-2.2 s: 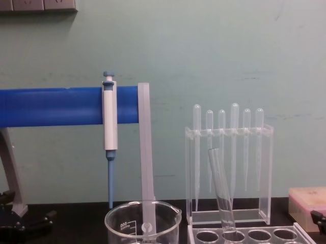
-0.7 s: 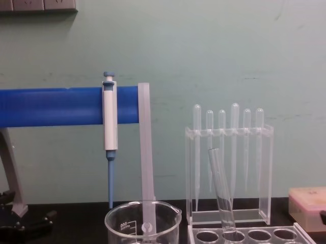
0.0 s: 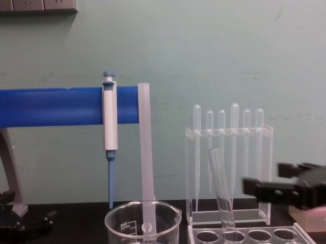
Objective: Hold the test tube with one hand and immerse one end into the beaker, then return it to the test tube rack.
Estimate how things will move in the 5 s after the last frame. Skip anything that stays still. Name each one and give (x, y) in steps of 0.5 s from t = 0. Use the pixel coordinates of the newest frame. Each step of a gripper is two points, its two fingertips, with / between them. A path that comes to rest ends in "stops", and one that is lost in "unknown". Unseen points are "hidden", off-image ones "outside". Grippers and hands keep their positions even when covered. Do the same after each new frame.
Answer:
glass test tube: (226, 211) (226, 211) (226, 211) (227, 210) (228, 204) (230, 179) (233, 155) (230, 134) (209, 126) (189, 118) (170, 117)
robot's right gripper: (249, 188)/(282, 170) (206, 176)/(237, 165) (191, 178)/(220, 167) (196, 169)/(212, 163) (205, 160)/(212, 158) (214, 106)/(222, 105) (215, 82)/(223, 81) (215, 83)/(223, 81) (215, 83)/(223, 81) (205, 66)/(213, 65) (142, 58)/(152, 58)

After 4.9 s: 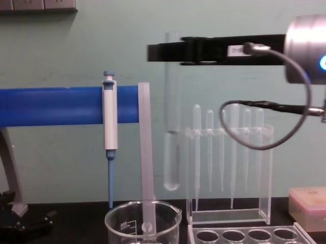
glass test tube: (172, 112) (163, 137) (153, 162) (146, 185) (145, 196) (142, 204) (141, 209) (142, 210) stops
robot's right gripper: (152, 55)/(161, 55) (125, 82)/(135, 81) (125, 111)/(135, 108) (123, 132)/(132, 128) (124, 144)/(133, 139) (121, 153)/(130, 148) (122, 159)/(131, 154) stops

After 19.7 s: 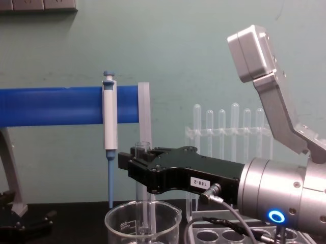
glass test tube: (143, 210) (143, 210) (143, 210) (143, 206) (140, 186) (153, 131) (208, 110) (238, 136) (239, 164) (238, 173) (238, 183)
robot's right gripper: (124, 160)/(133, 155) (124, 160)/(133, 155) (124, 160)/(133, 155) (124, 160)/(133, 155) (121, 148)/(130, 144) (122, 72)/(131, 70) (195, 42)/(203, 41) (219, 89)/(228, 87) (216, 108)/(224, 106) (217, 120)/(225, 118) (217, 126)/(225, 124)

